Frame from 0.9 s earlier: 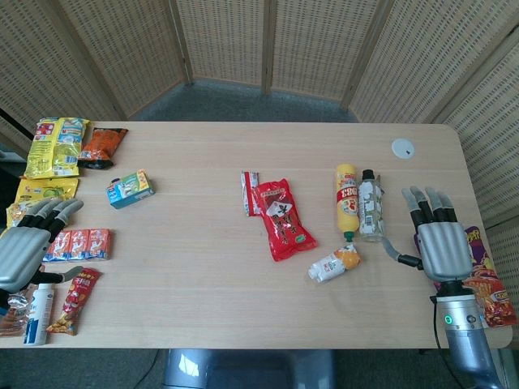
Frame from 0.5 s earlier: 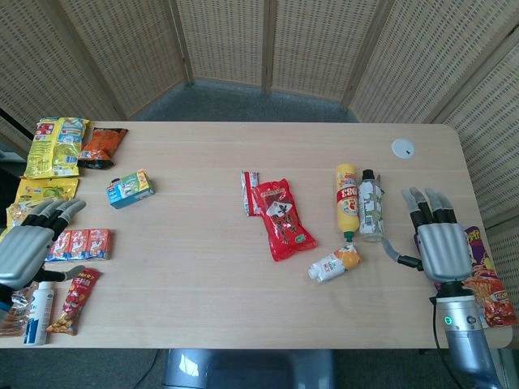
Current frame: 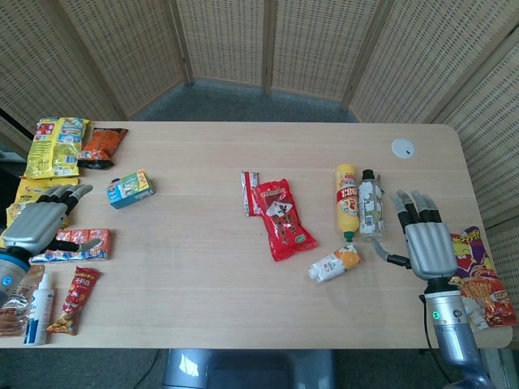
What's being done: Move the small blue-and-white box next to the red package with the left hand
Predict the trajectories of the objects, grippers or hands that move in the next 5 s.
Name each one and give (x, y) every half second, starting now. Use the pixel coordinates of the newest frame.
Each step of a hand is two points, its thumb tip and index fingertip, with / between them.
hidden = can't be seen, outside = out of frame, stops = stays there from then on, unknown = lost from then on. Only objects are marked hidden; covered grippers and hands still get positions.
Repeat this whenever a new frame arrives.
small blue-and-white box: (130, 190) (130, 190) (130, 190) (130, 189) (132, 189) (154, 193) (186, 204) (208, 227) (211, 233) stops
left robot hand: (100, 241)/(92, 187) (132, 220)/(123, 178) (147, 210)/(135, 175) (150, 202)/(136, 170) (155, 201)/(139, 172) (176, 200)/(163, 175) (206, 214)/(198, 188) (227, 242)/(225, 211) (219, 240)/(225, 196) (205, 255)/(223, 210) (204, 256)/(225, 213)
right robot hand: (373, 240)/(393, 194) (378, 234)/(399, 189) (389, 234)/(411, 189) (398, 235)/(423, 191) (401, 236)/(426, 193) (410, 238)/(436, 194) (420, 241)/(448, 195) (422, 241)/(451, 195) (419, 243)/(446, 196) (420, 244)/(448, 197) (428, 247)/(458, 200)

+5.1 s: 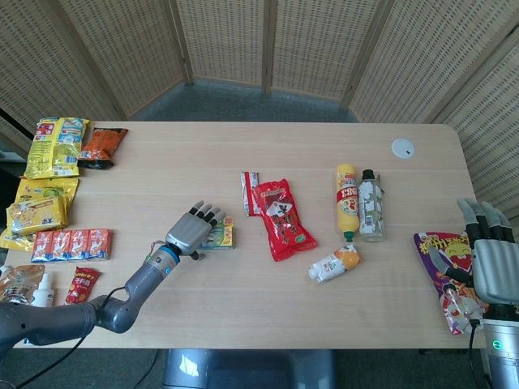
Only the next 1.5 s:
small blue-and-white box: (211, 233) (214, 228) (215, 206) (211, 180)
left robot hand: (204, 255)/(225, 213) (212, 246)/(228, 213) (214, 224)/(224, 195) (209, 203)/(221, 169)

